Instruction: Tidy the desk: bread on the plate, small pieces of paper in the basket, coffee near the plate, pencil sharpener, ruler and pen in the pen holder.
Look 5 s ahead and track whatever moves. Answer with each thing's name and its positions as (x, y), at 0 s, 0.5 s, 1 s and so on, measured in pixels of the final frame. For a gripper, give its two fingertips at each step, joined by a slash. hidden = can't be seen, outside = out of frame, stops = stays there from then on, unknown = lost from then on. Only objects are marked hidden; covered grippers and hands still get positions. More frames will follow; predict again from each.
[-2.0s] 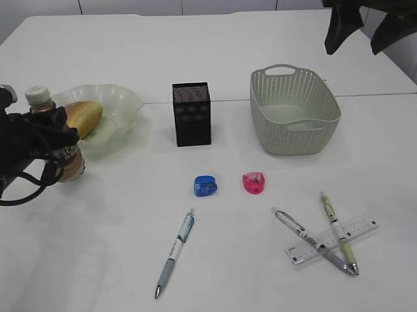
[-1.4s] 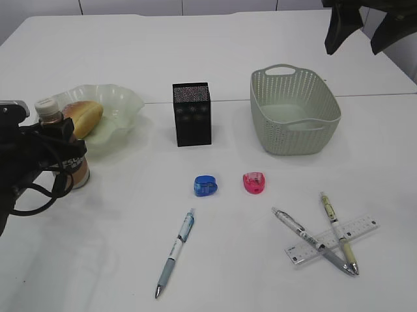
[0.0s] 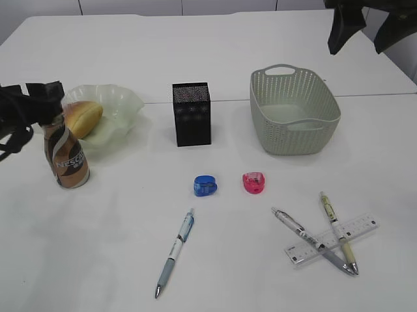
robot's left gripper: (27, 93)/(61, 91) outside/(9, 103) outside outside outside outside outside outside stops
robot's right gripper: (334, 49)/(374, 48) (312, 47)/(350, 52) (299, 65)/(337, 69) (330, 144)/(370, 144) (315, 140)/(354, 142) (250, 141)/(282, 143) (248, 159)/(277, 157) (248, 161)/(275, 157) (247, 169)/(274, 165) (246, 174)/(273, 170) (243, 178)/(270, 174)

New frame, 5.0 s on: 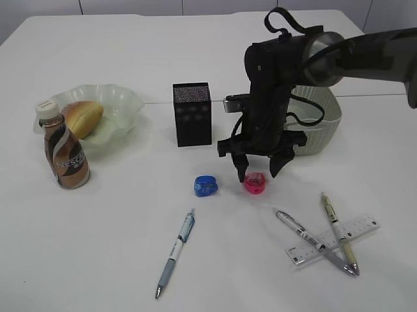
pink pencil sharpener: (254, 183) (255, 183) (255, 183) (255, 183) (256, 180) (256, 177) (257, 174) (232, 135) (216, 88) (201, 73) (196, 79)
robot's right gripper: (243, 178)/(271, 174) (243, 186)/(270, 182) (243, 187)/(270, 183) (244, 187)/(270, 183) (249, 187)/(266, 185) (251, 189)/(267, 187) (248, 180)/(265, 177) (223, 140)/(240, 138) (206, 90)/(223, 89) (192, 71)/(208, 71) (186, 70)/(202, 70)

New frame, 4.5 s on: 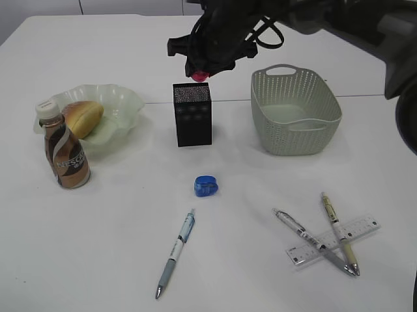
pink pencil sharpener: (200, 73) (196, 79) (192, 85) (188, 91) hidden hidden hidden hidden hidden hidden hidden
robot's right gripper: (192, 71)/(208, 71) (186, 71)/(202, 71) (187, 88)/(201, 87) (183, 88)/(201, 88) (183, 90)/(202, 89) (191, 78)/(212, 76) (186, 102)/(207, 101) (198, 127)/(220, 125) (193, 156)/(218, 150) (201, 154)/(227, 150) (195, 170)/(222, 168)

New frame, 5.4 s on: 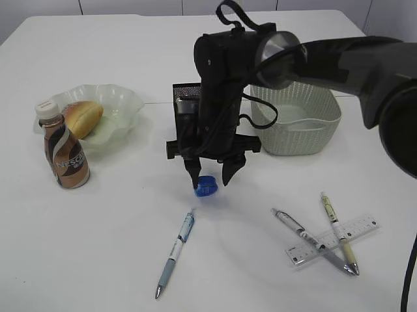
robot's right gripper: (196, 183)/(222, 181) (192, 179)/(218, 177) (191, 177)/(217, 175) (191, 175)/(217, 174) (195, 185)/(220, 183) (194, 184)/(219, 182) (194, 184)/(219, 182) (196, 199)/(222, 196) (194, 196)/(219, 194) (196, 193)/(220, 190) (199, 192)/(219, 190)

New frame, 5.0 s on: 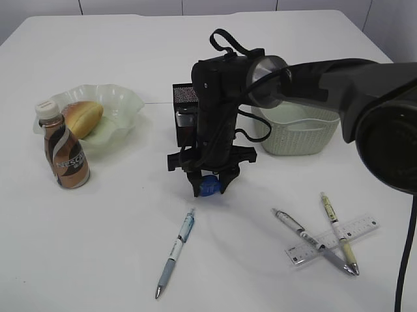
blue pencil sharpener: (209, 185) (206, 174) (201, 147) (199, 111) hidden hidden hidden hidden hidden hidden hidden
robot's right gripper: (199, 192)/(219, 190) (195, 181)/(215, 178) (193, 159)/(212, 153) (187, 110)/(206, 102) (180, 75)/(199, 69) (185, 93)/(202, 89) (181, 89)/(199, 85) (181, 88)/(198, 84) (180, 88)/(199, 84) (176, 90)/(196, 87) (176, 90)/(196, 87)

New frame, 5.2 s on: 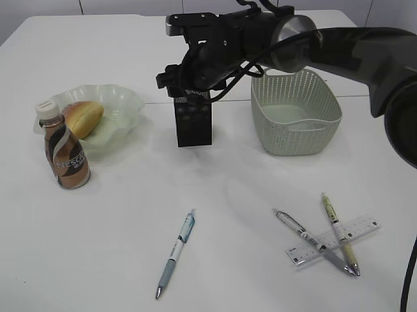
robot's right gripper: (173, 91)/(199, 86) (172, 87)/(199, 84) (179, 62)/(206, 59) outside (279, 47)/(313, 36) (302, 132)/(340, 126) (300, 132)/(340, 130) (309, 128)/(350, 138) (340, 173)/(378, 191) (360, 188)/(397, 206) (359, 189)/(396, 206)

